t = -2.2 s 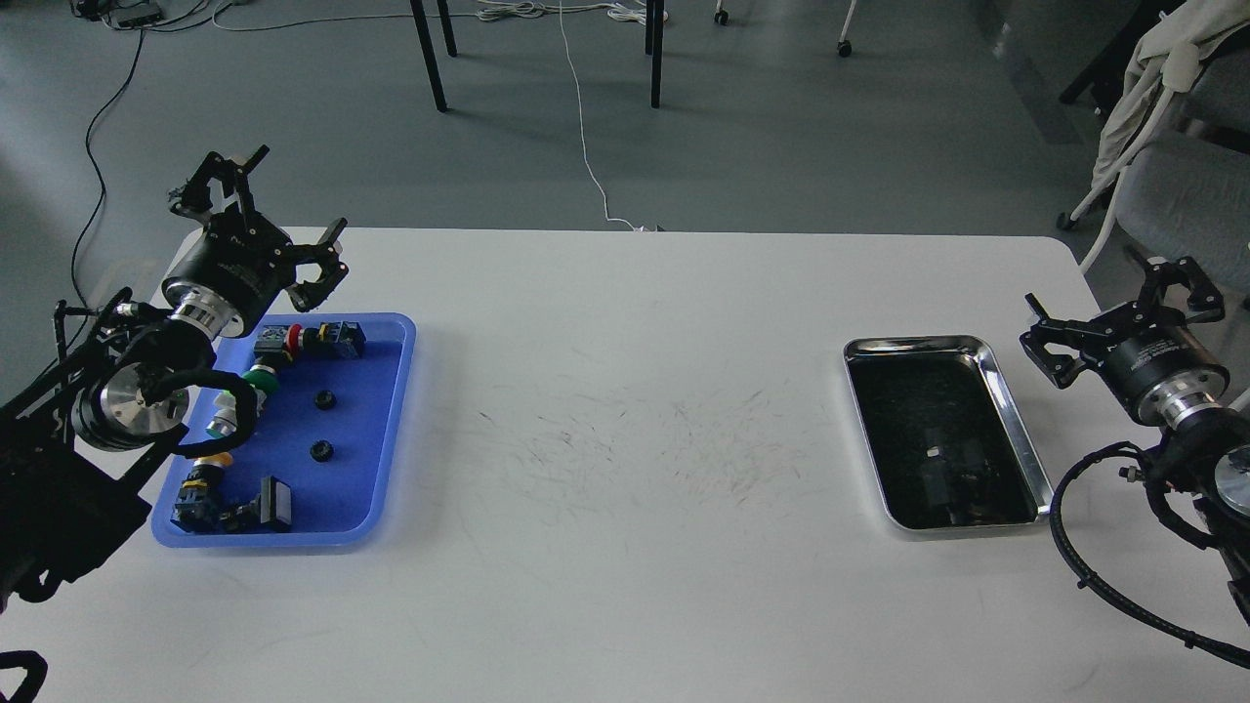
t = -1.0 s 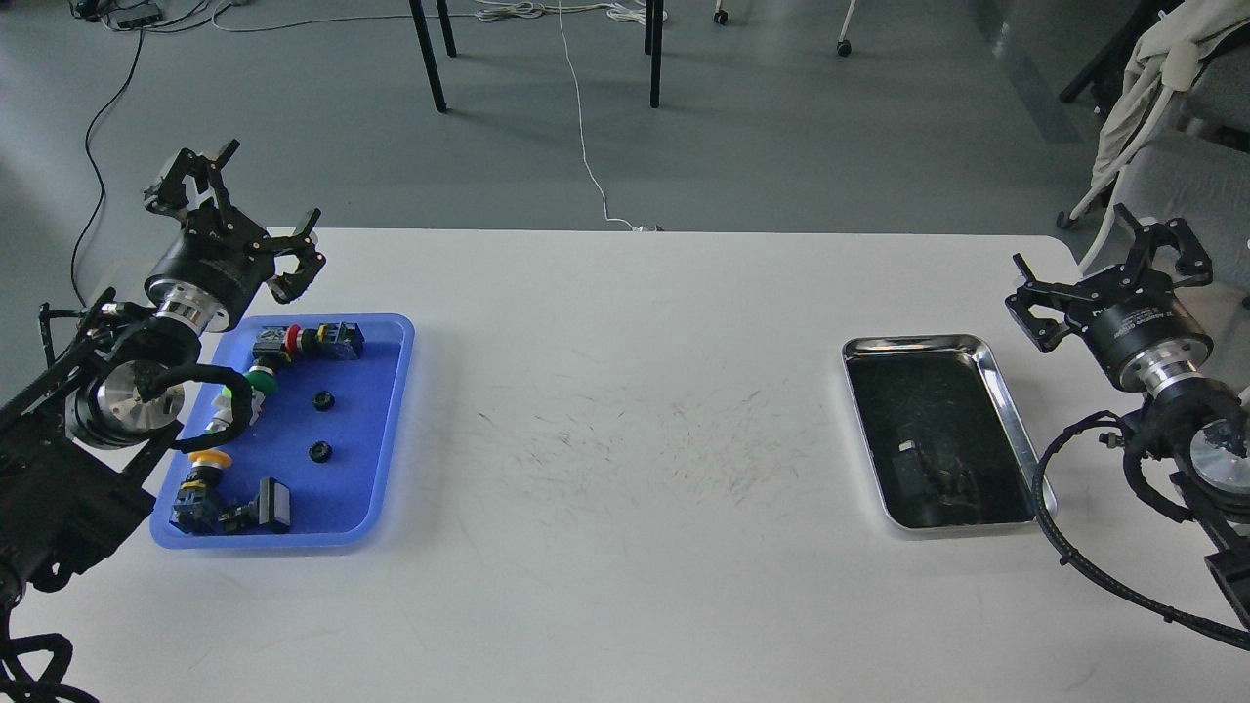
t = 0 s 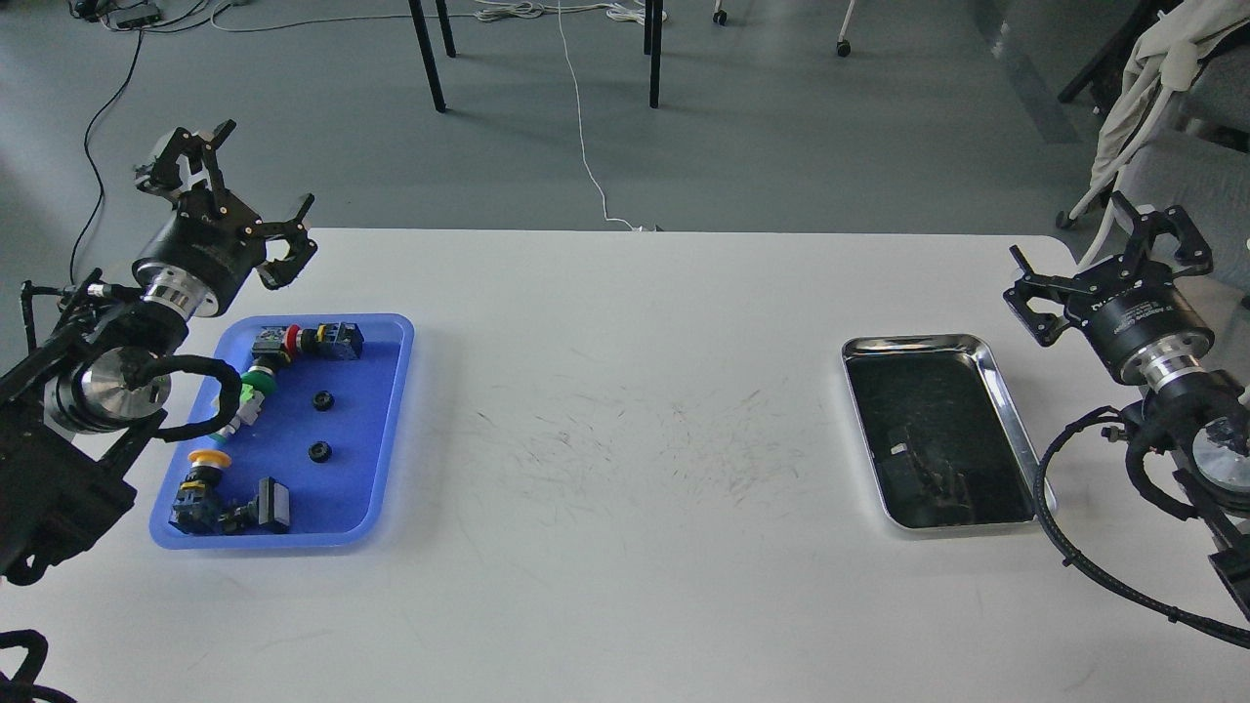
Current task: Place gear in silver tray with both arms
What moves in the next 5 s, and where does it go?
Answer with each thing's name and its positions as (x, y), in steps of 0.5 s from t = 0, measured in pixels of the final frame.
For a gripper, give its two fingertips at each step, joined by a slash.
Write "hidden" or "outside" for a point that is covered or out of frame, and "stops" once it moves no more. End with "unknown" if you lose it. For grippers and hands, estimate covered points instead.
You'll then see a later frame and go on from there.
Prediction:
robot's left gripper: (222, 128)/(296, 194) (292, 126)/(309, 206) (378, 283)/(339, 319) (383, 387)/(323, 363) (371, 396)/(311, 371) (369, 409)/(320, 387) (362, 396)/(318, 377) (353, 392)/(320, 377) (344, 400)/(314, 387) (325, 399)/(315, 394) (331, 366)/(322, 362)
robot's right gripper: (1113, 196)/(1019, 245) (1127, 191)/(1031, 239) stops

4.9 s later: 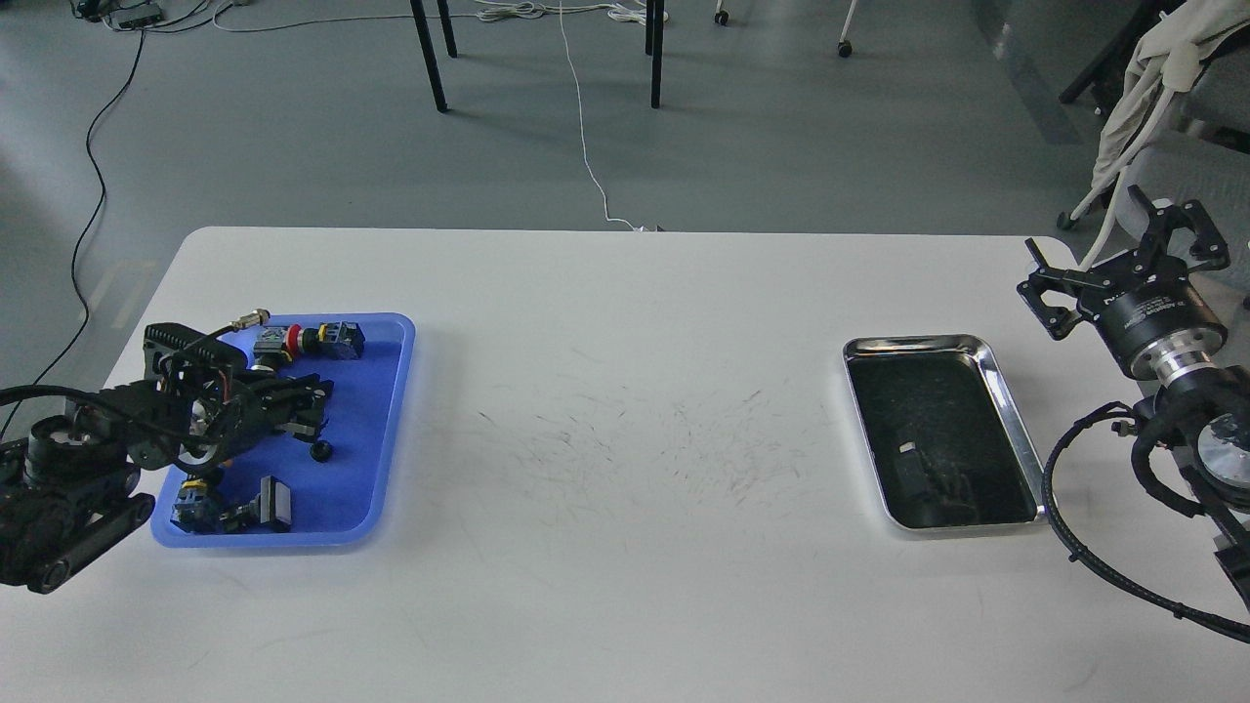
small black gear: hidden hidden hidden hidden hidden hidden (761, 481) (789, 465) (807, 455) stops
robot's left gripper: (329, 388)/(320, 384) (399, 286)/(390, 282) (699, 286)/(690, 287) (769, 351)/(760, 353) (705, 392)/(695, 396) (718, 427)/(697, 434) (756, 428)/(708, 444) (754, 335)/(702, 373) (559, 196)/(529, 255) (362, 158)/(344, 227) (296, 140)/(296, 217)
robot's right gripper: (1131, 189)/(1035, 237) (1132, 189)/(1036, 238) (1141, 195)/(1045, 244) (1138, 203)/(1043, 252) (1137, 208)/(1043, 257) (1135, 209)/(1041, 258) (1133, 211)/(1040, 259) (1131, 202)/(1038, 252) (1044, 149)/(970, 219) (925, 134)/(916, 217) (799, 244)/(854, 281)

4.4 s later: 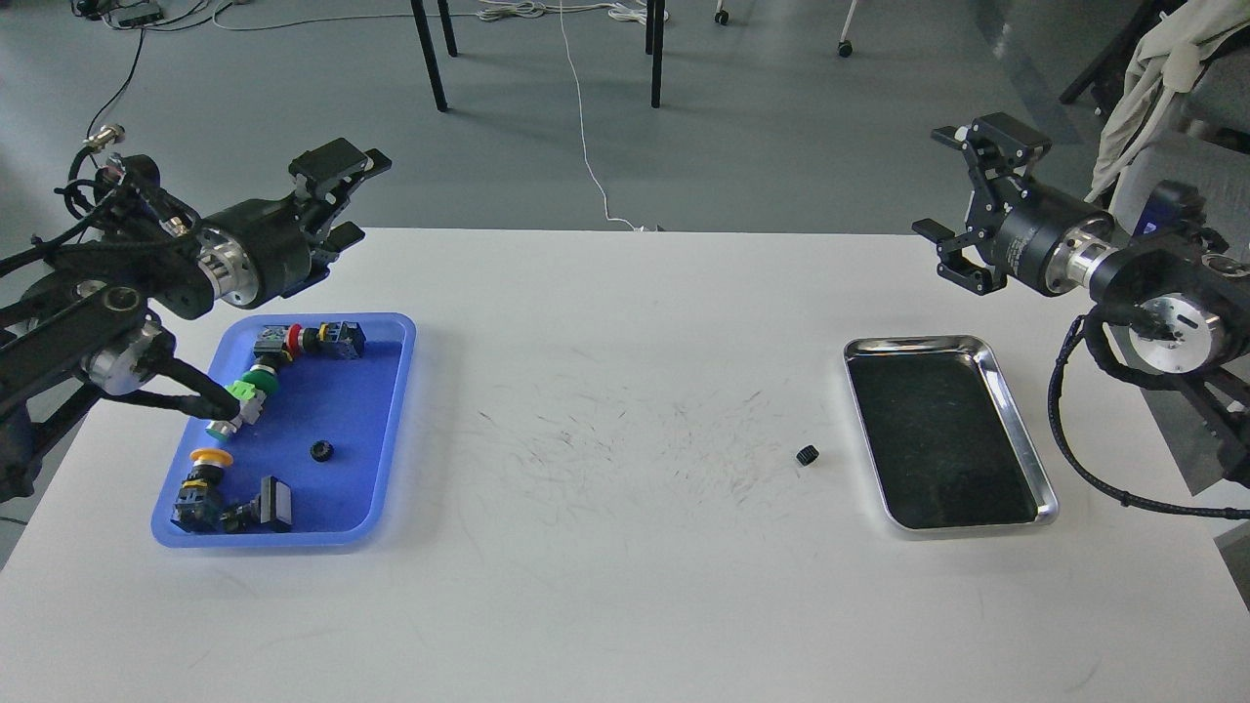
small black gear: (807, 455) (807, 455) (807, 455) (807, 455) (806, 455) (792, 465) (777, 476) (777, 481) (777, 482) (775, 482) hidden
robot's left gripper: (374, 159)/(354, 226) (299, 140)/(298, 217) (293, 138)/(295, 215) (292, 139)/(293, 216) (292, 147)/(292, 223) (293, 147)/(293, 223) (292, 147)/(292, 223) (285, 145)/(285, 221) stops
robot's right gripper: (936, 133)/(918, 217) (807, 216)/(858, 259) (773, 362)/(838, 377) (754, 420)/(820, 422) (755, 446)/(818, 441) (749, 446)/(809, 440) (735, 455)/(795, 449) (711, 465)/(772, 457) (717, 481)/(777, 472) (722, 485)/(782, 476) (726, 495)/(759, 489)

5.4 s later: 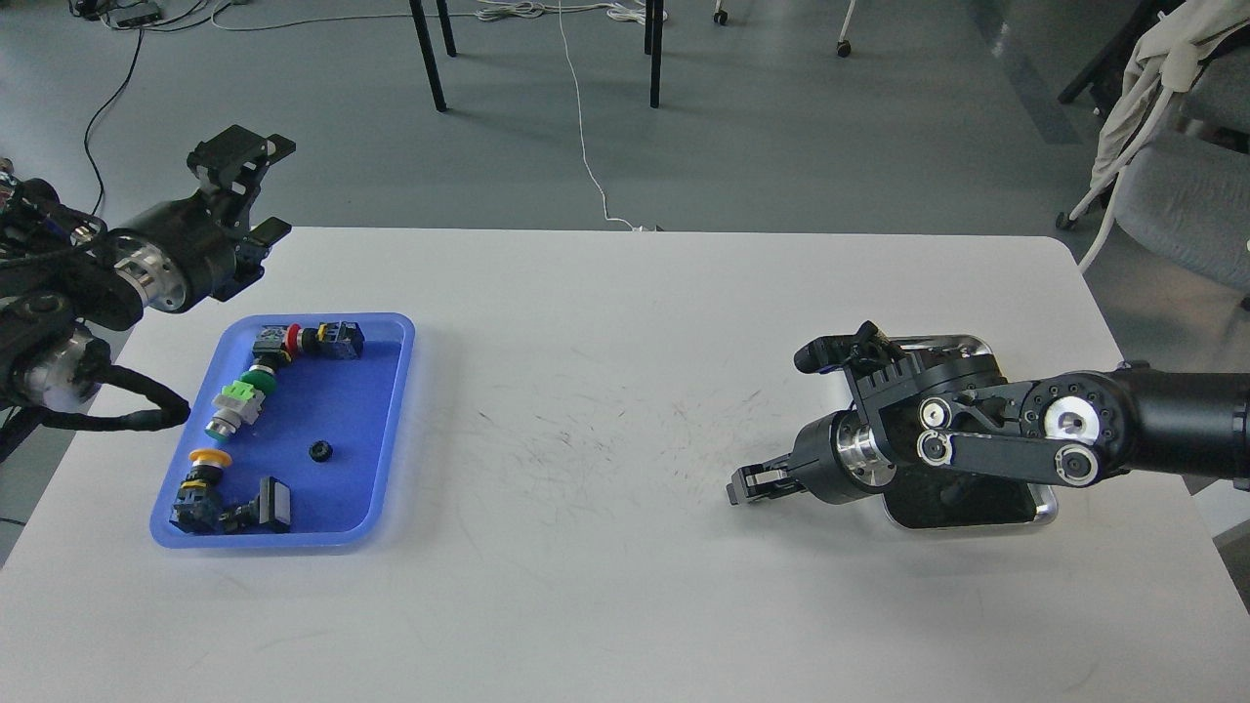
robot's left gripper: (278, 143)/(278, 220) (280, 145)/(280, 221) (289, 148)/(289, 224) (298, 150)/(298, 226) (295, 149)/(295, 224) (293, 148)/(293, 224) (288, 144)/(289, 221) (296, 127)/(312, 209) (310, 247)/(270, 299) (350, 407)/(284, 393) (363, 437)/(302, 405)
robot's right gripper: (739, 493)/(746, 492) (744, 461)/(748, 461) (897, 346)/(901, 347) (928, 337)/(933, 338) (912, 375)/(941, 379) (885, 350)/(947, 363) (876, 165)/(915, 213) (1025, 92)/(952, 168) (1094, 190)/(1007, 248) (1070, 213)/(987, 270) (1066, 213)/(984, 270)

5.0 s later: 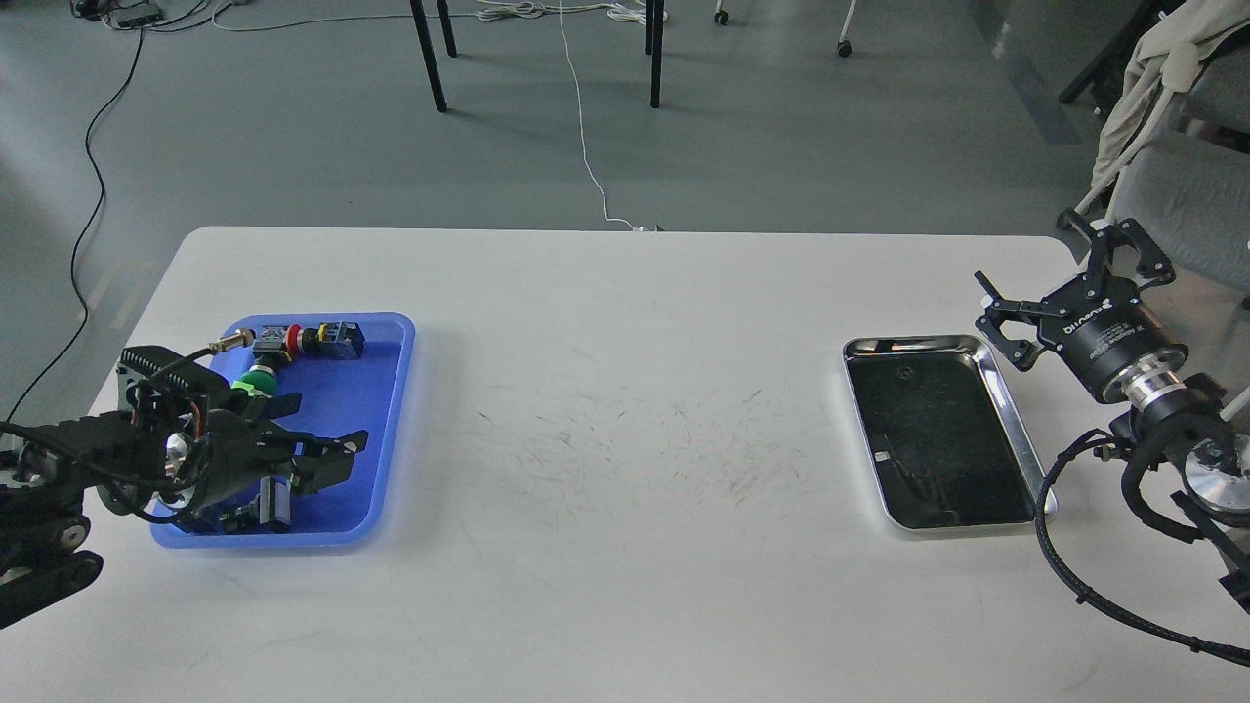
small black gear: hidden (320, 451) (320, 451) hidden hidden hidden hidden hidden hidden (734, 475) hidden
robot's left gripper: (363, 436)/(302, 405) (360, 448)/(303, 420) (350, 448)/(314, 430) (342, 454)/(321, 442) (332, 444)/(326, 441) (392, 331)/(386, 327) (692, 383)/(686, 379) (780, 441)/(774, 436) (754, 452)/(746, 446) (760, 478)/(726, 456) (771, 408)/(702, 389)
robot's right gripper: (1066, 213)/(984, 270) (1068, 212)/(985, 269) (1068, 213)/(985, 269) (1066, 212)/(984, 269) (1065, 211)/(983, 268) (1078, 202)/(993, 260) (1103, 199)/(1017, 258) (1116, 196)/(1029, 256) (1118, 196)/(1031, 256) (1114, 198)/(1027, 258) (1077, 172)/(997, 241)

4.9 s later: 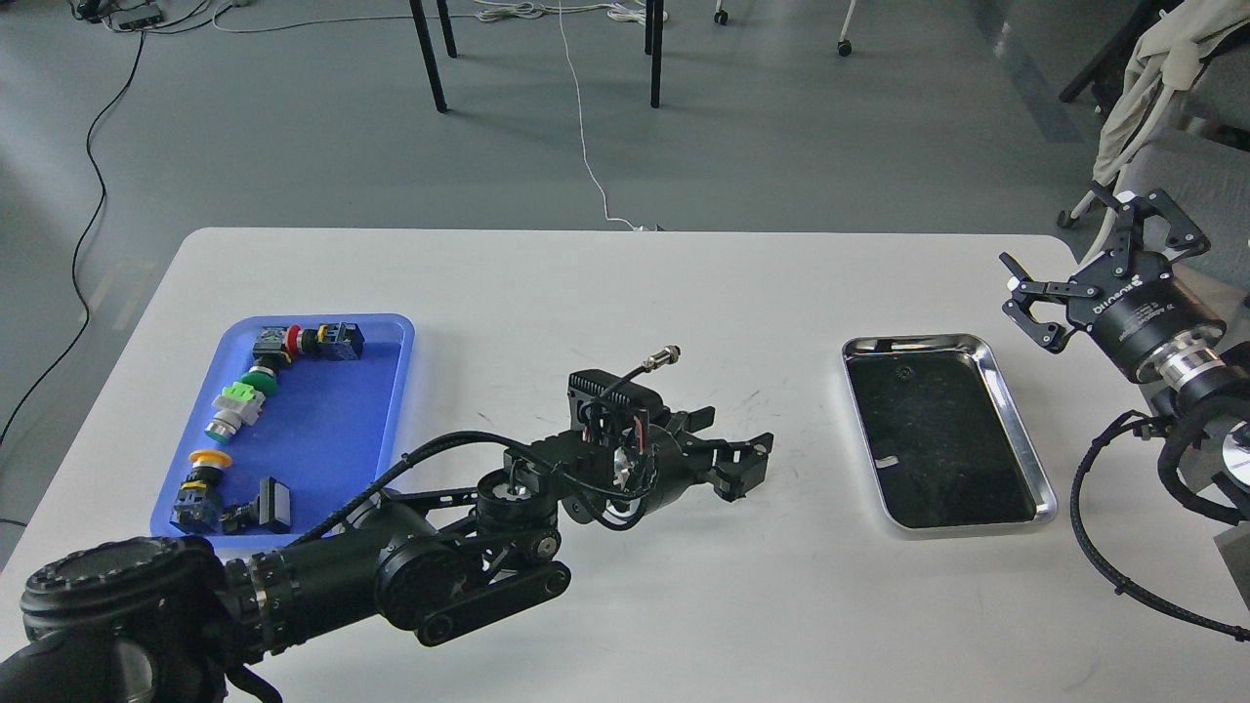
robot's left gripper: (773, 437)/(706, 410) (605, 199)/(556, 237) (378, 130)/(381, 207) (372, 139)/(373, 213) (383, 132)/(381, 207) (376, 122)/(376, 198) (374, 121)/(375, 196) (373, 119)/(374, 194) (379, 115)/(378, 191) (399, 121)/(396, 195) (402, 124)/(399, 198)
robot's right gripper: (1087, 181)/(1005, 247) (924, 186)/(904, 268) (703, 322)/(757, 356) (688, 461)/(759, 448) (700, 476)/(769, 455) (706, 500)/(765, 480) (718, 487)/(746, 475) (733, 479)/(734, 479) (865, 317)/(866, 317) (954, 416)/(955, 417) (893, 406)/(963, 418)

